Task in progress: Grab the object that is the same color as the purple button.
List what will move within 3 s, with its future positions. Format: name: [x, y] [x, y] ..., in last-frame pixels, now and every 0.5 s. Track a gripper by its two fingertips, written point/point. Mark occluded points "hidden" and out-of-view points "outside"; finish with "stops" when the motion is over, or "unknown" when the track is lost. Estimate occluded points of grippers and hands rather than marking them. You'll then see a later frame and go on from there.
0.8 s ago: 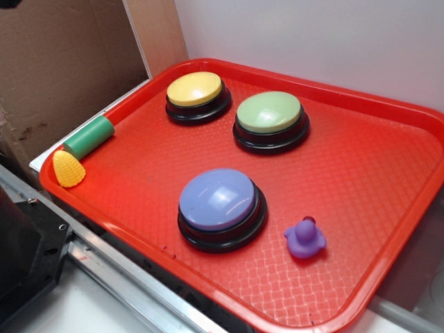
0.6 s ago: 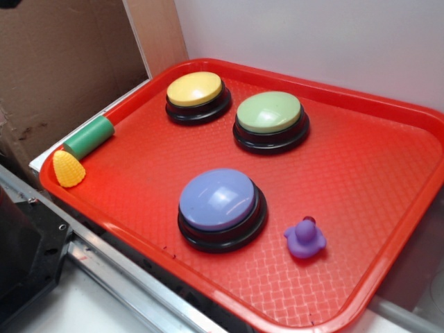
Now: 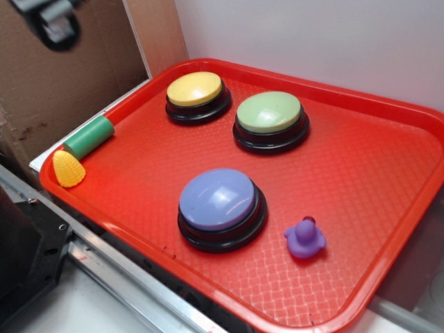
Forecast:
purple rubber duck: [305, 239] [305, 239] [305, 239] [305, 239] [305, 239] [308, 240] [279, 182]
robot's right gripper: [42, 15]/[67, 36] [175, 69]/[192, 121] [268, 140]/[256, 184] [301, 189]/[287, 239] [313, 214]/[303, 267] [316, 226]/[311, 263] [277, 175]/[285, 203]

